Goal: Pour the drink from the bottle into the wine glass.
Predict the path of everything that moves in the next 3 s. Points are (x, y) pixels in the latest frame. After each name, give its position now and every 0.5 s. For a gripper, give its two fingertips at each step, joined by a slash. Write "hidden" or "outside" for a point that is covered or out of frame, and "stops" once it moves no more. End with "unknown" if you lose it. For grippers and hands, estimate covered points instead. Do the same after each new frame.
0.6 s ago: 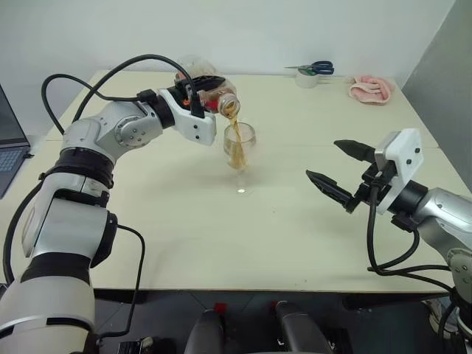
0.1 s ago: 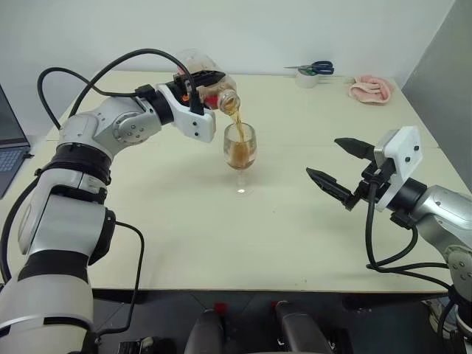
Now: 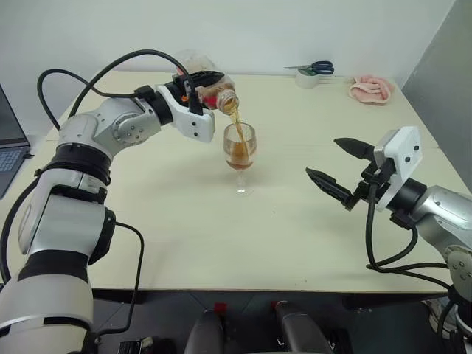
clear plastic drink bottle: (205, 80) (205, 80) (196, 84) (152, 112) (137, 153) (141, 155) (145, 156)
left gripper: (224, 74)/(212, 98) (222, 71)/(208, 94) (210, 73)/(191, 90) (164, 103)/(131, 99) (145, 137)/(113, 141) (149, 138)/(117, 130) (153, 139)/(120, 119)
right gripper: (333, 140)/(305, 169) (327, 143)/(301, 172) (316, 135)/(291, 167) (280, 103)/(260, 141) (240, 129)/(229, 170) (268, 125)/(257, 163) (295, 122)/(285, 155)

